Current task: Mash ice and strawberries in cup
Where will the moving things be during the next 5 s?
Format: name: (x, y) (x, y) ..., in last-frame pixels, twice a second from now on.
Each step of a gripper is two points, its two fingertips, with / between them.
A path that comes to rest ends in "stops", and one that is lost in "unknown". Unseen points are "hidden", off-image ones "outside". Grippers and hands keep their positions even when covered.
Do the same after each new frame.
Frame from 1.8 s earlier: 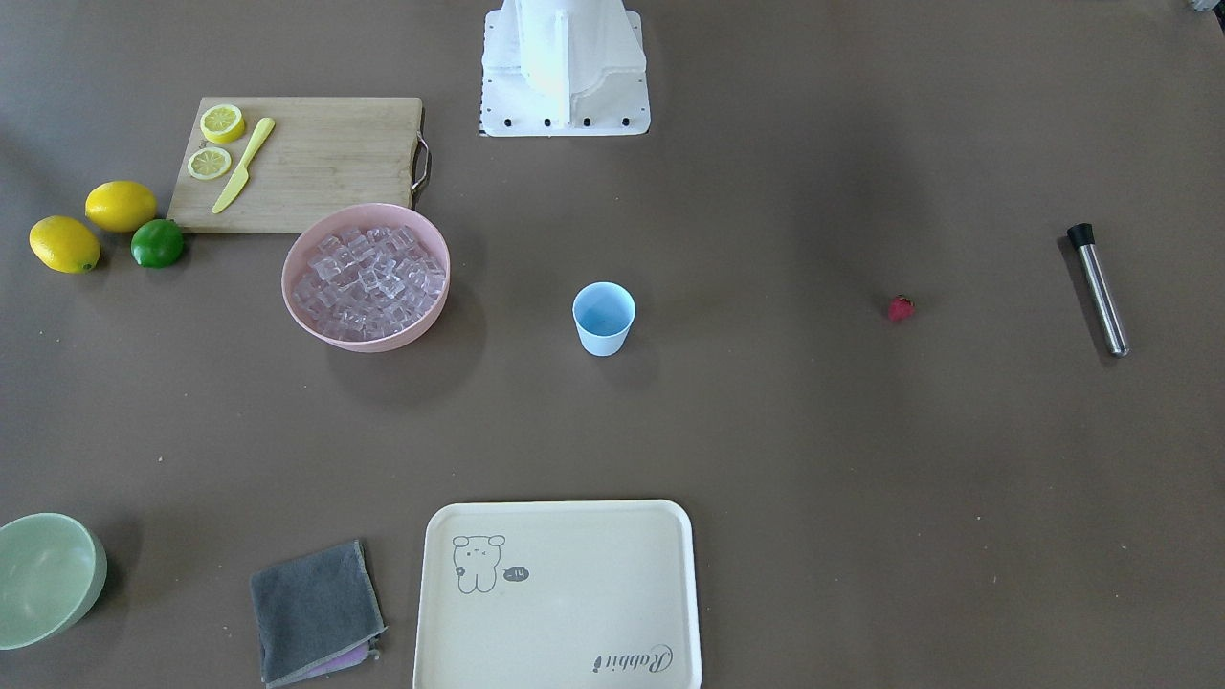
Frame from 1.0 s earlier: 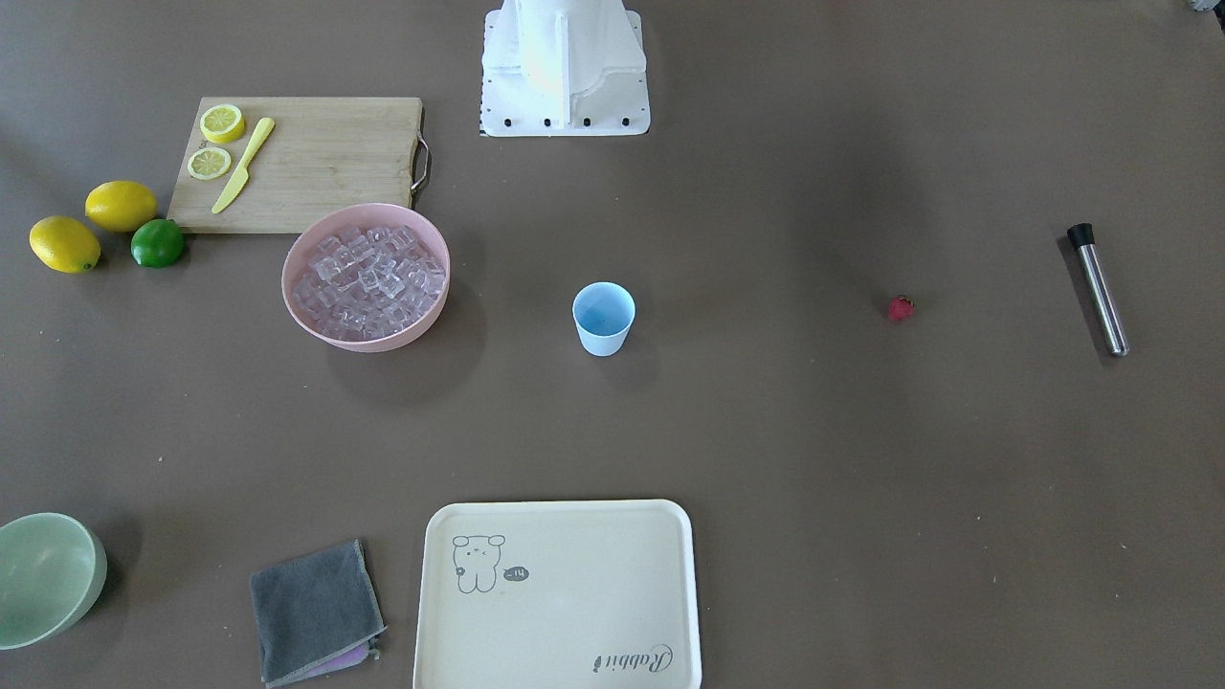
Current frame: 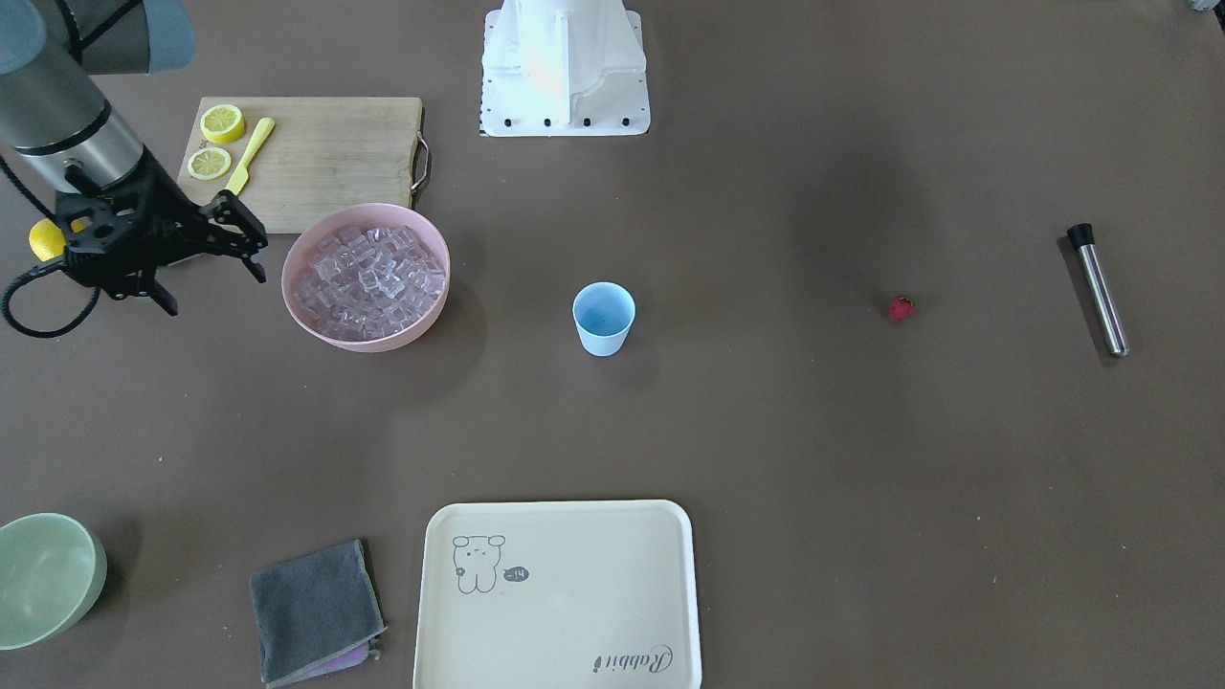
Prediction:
clear ice cube: (385, 266) (385, 266) (385, 266) (385, 266) (385, 266) (386, 267) (386, 268) (416, 268) (453, 268) (522, 276) (585, 291)
robot's right gripper: (307, 268)/(229, 295) (390, 239)/(319, 267) (405, 240)/(342, 264) (417, 242)/(359, 265) (408, 253)/(362, 270) (409, 264)/(373, 278) (401, 272)/(381, 279) (413, 272)/(392, 280) (479, 269)/(457, 276) (569, 284)/(547, 291) (600, 297)/(577, 303)

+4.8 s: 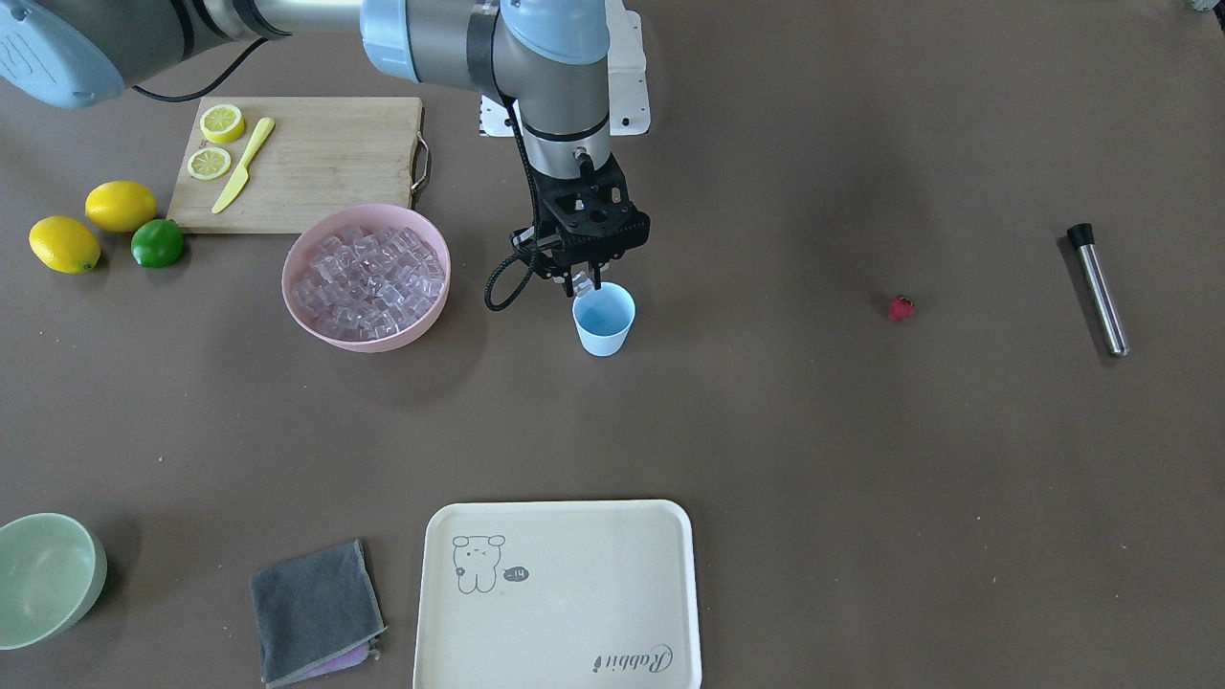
clear ice cube: (582, 285) (589, 299) (595, 313) (602, 328) stops
clear ice cube: (390, 293) (390, 293) (390, 293) (390, 293) (390, 293) (390, 293) (390, 293) (394, 292) (398, 292) (402, 291) (462, 290)
robot's right gripper: (594, 289)/(572, 295) (614, 308)/(592, 315) (624, 310)/(598, 317) (624, 292)/(558, 312) (520, 278)/(447, 302) (416, 278)/(344, 304) (415, 273)/(346, 298) (413, 279)/(363, 297) (394, 292)/(378, 299) (402, 295)/(385, 302) (461, 284)/(444, 291)

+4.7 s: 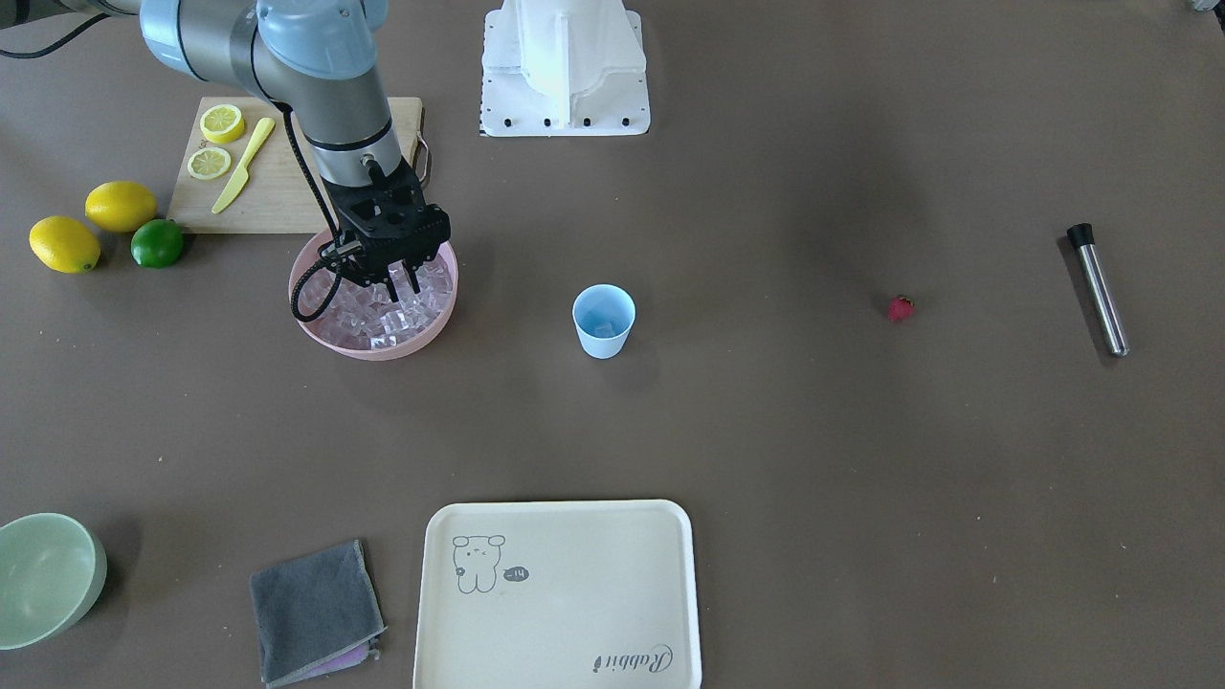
clear ice cube: (404, 291) (490, 289) (577, 288) (600, 313) (601, 327) stops
robot's right gripper: (413, 292)/(396, 299) (495, 283)/(478, 289) (596, 283)/(579, 288) (617, 287)/(598, 293) (627, 279)/(567, 296) (501, 270)/(428, 294) (392, 262)/(317, 285) (379, 279)/(303, 297) (384, 285)/(310, 303) (409, 284)/(333, 306) (405, 301)/(328, 325)

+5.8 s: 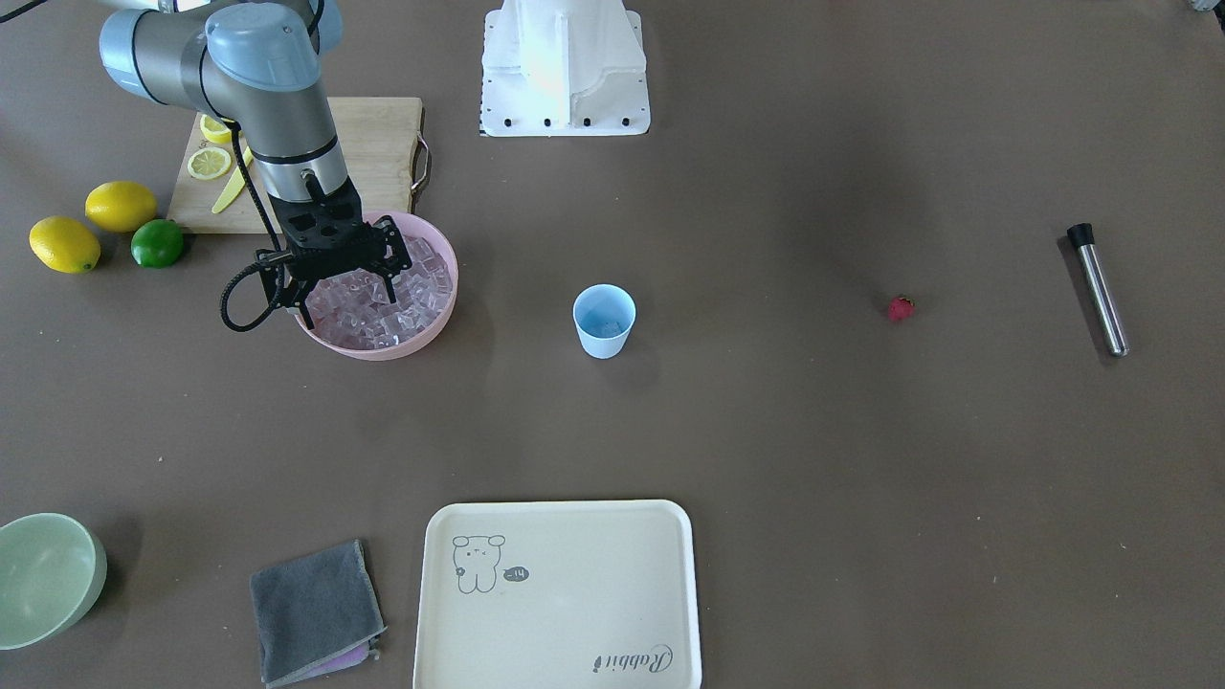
robot's right gripper: (376, 301)/(303, 324) (369, 275)/(297, 299) (382, 262)/(315, 286) (370, 270)/(331, 284) (358, 273)/(326, 286) (354, 274)/(324, 286) (350, 277)/(335, 283) (350, 276)/(339, 281) (386, 263)/(361, 271) stops

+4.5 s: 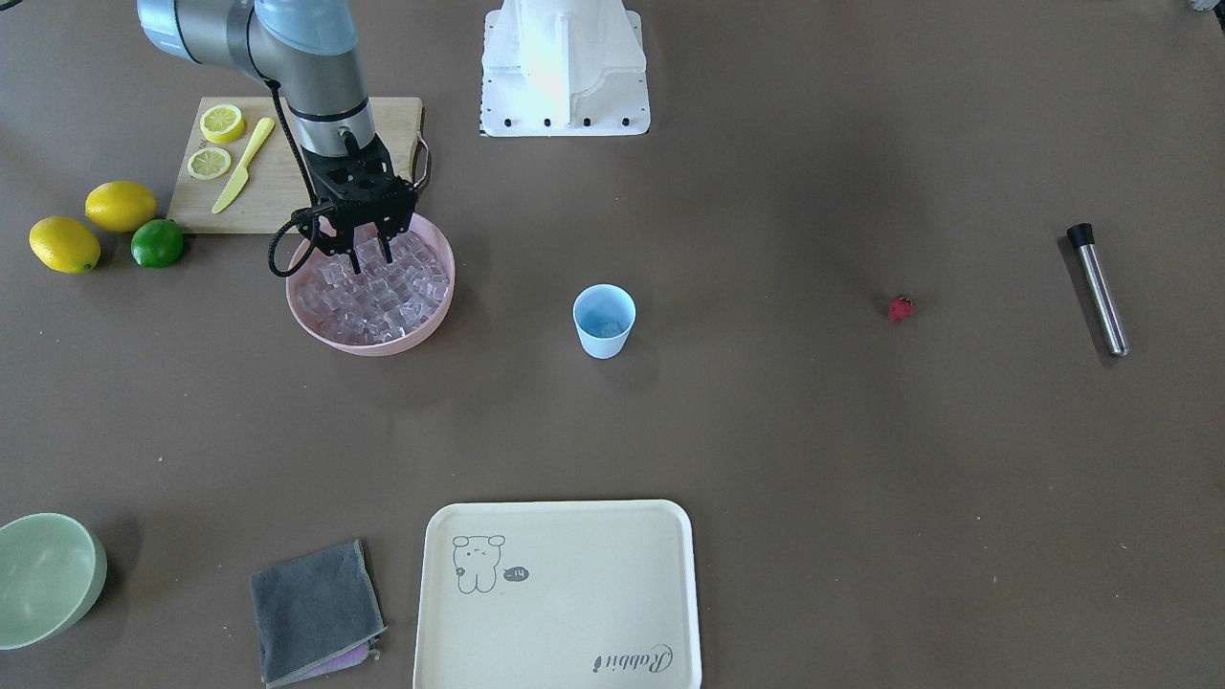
clear ice cube: (371, 256) (371, 256) (367, 254) (363, 252) (360, 250) (360, 247) (485, 249) (554, 277) (598, 299) (601, 311) (603, 318)
robot's right gripper: (388, 261)/(359, 270) (387, 257)/(356, 267) (394, 249)/(355, 262) (379, 255)/(352, 263) (370, 258)/(351, 264) (391, 253)/(371, 259) (501, 266)/(480, 272) (599, 304)/(578, 309) (610, 309)/(590, 313) (613, 308)/(592, 312) (626, 315)/(598, 321)

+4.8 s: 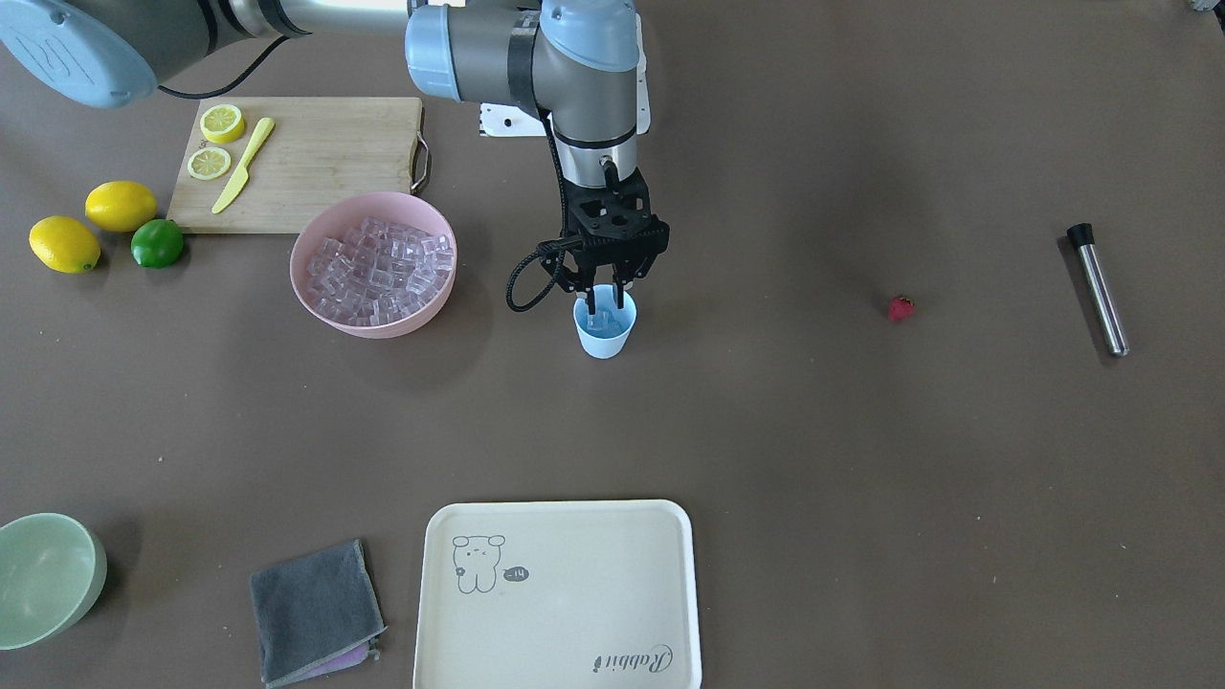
robot's left gripper: outside outside outside outside/(1181, 227) (1091, 253)/(1025, 253) (1020, 268)/(954, 266) (986, 285)/(919, 281) (947, 305)/(881, 298) (940, 324)/(881, 317) (928, 320)/(883, 316) (901, 318)/(878, 316)
robot's right gripper: (620, 309)/(594, 314) (618, 322)/(574, 333) (461, 338)/(382, 362) (240, 354)/(151, 390) (33, 348)/outside outside outside outside outside outside outside

